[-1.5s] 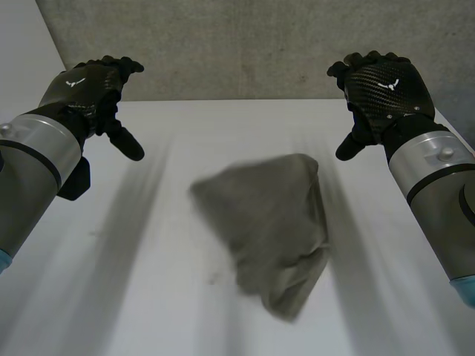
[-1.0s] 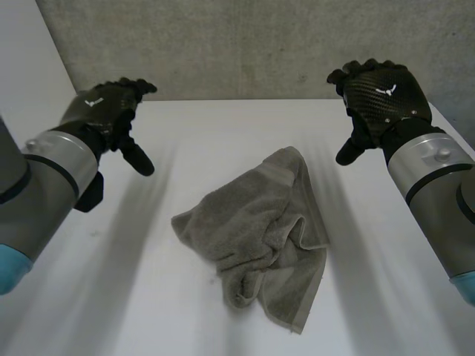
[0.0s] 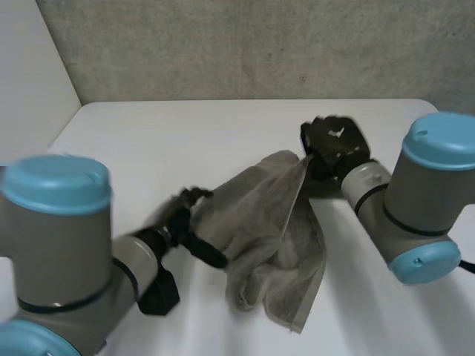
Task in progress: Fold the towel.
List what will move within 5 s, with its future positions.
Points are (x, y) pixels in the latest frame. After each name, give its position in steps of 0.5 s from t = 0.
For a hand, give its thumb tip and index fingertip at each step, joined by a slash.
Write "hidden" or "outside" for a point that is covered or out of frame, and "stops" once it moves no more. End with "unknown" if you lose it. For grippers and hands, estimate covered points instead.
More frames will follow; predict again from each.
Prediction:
gray towel: (263, 232) (256, 201) (249, 169) (226, 220) (226, 222) (226, 209) (226, 196) (262, 195) (259, 72) (247, 78) (234, 168)
left robot hand: (223, 263)/(210, 194) (188, 207)/(184, 159) (152, 151)/(158, 124) (140, 222)/(157, 182) (149, 248)/(159, 210) (125, 205)/(134, 174) (100, 161)/(109, 138) (78, 153)/(87, 138) outside outside (99, 191)/(105, 178)
right robot hand: (314, 168)/(307, 152) (347, 158)/(336, 141) (381, 148)/(366, 129) (355, 196)/(344, 182) (357, 205)/(347, 191) (371, 182)/(359, 166) (385, 159)/(372, 142) (426, 139)/(409, 121) outside (368, 105)/(357, 88) (338, 217)/(327, 197)

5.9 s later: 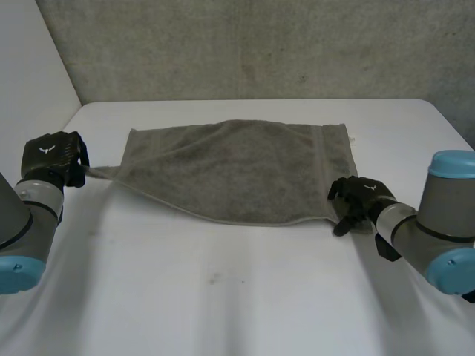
gray towel: (237, 171) (243, 189) (248, 206) (251, 196) (252, 191) (258, 191) (286, 194) (280, 198) (277, 201) (279, 202) (250, 197)
left robot hand: (79, 181)/(85, 166) (76, 209)/(85, 194) (72, 238)/(85, 222) (116, 173)/(123, 152) (130, 174)/(137, 117) (125, 201)/(133, 133) (133, 217)/(134, 149) (133, 219)/(135, 151) (134, 220)/(136, 153) (135, 225)/(138, 157) (135, 224)/(138, 156)
right robot hand: (338, 232)/(330, 197) (369, 234)/(356, 205) (400, 236)/(381, 213) (376, 177)/(363, 154) (371, 166)/(358, 122) (395, 207)/(384, 160) (430, 197)/(425, 179) (339, 204)/(317, 169) (281, 211)/(251, 167) (355, 222)/(347, 202) (233, 205)/(215, 180)

